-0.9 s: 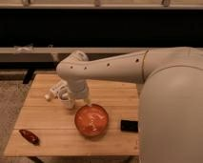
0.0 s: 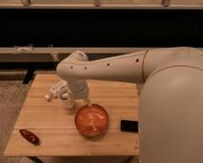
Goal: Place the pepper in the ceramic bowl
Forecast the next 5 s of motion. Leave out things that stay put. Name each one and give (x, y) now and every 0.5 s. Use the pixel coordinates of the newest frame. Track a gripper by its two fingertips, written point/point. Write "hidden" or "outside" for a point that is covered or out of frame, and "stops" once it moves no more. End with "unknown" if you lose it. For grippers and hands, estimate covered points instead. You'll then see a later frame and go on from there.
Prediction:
robot's right gripper: (71, 107)/(91, 105) (71, 107)/(91, 105) (71, 107)/(91, 105) (70, 107)/(90, 105) (46, 116)/(68, 108) (12, 135)/(36, 119) outside/(15, 123) outside/(19, 125) (3, 142)/(24, 126) (8, 142)/(28, 127) (11, 142)/(30, 128)

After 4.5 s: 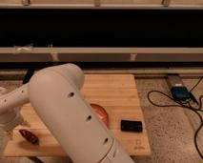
dark red pepper: (29, 137) (29, 137) (28, 138) (33, 133) (43, 125) (52, 117) (65, 112) (78, 111) (86, 112) (93, 117) (96, 119)
robot's right gripper: (8, 142)/(28, 127) (11, 142)/(30, 128) (19, 140)/(29, 132) (23, 133)/(25, 132) (25, 125)/(27, 124) (45, 112)/(47, 111) (64, 106)/(66, 105) (72, 106)/(79, 104) (74, 108)/(93, 103) (79, 110)/(99, 105) (80, 110)/(99, 106)

